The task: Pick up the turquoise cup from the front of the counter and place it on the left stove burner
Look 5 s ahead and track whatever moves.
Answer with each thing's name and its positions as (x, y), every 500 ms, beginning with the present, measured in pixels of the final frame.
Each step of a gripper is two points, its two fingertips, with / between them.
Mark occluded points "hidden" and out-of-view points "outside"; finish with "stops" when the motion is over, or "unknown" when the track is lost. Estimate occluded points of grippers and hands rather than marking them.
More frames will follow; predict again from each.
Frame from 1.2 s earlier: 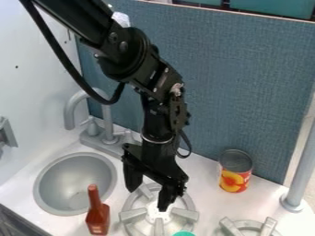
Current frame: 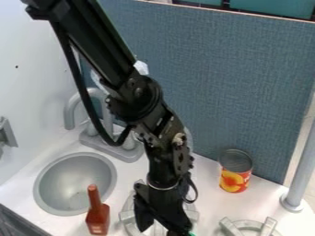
turquoise cup: (184, 234) (184, 234) (184, 234) hidden hidden hidden (166, 180) (158, 188) (158, 196) stops
black robot gripper: (142, 231)/(173, 234) (147, 233)/(182, 234) (152, 234)/(186, 234) (159, 234)/(175, 234) (157, 219)/(168, 219) (153, 197)/(162, 198) (149, 176)/(156, 177) (143, 183)/(151, 184) (143, 191)/(151, 191) (141, 185)/(154, 188) (135, 173)/(159, 181)

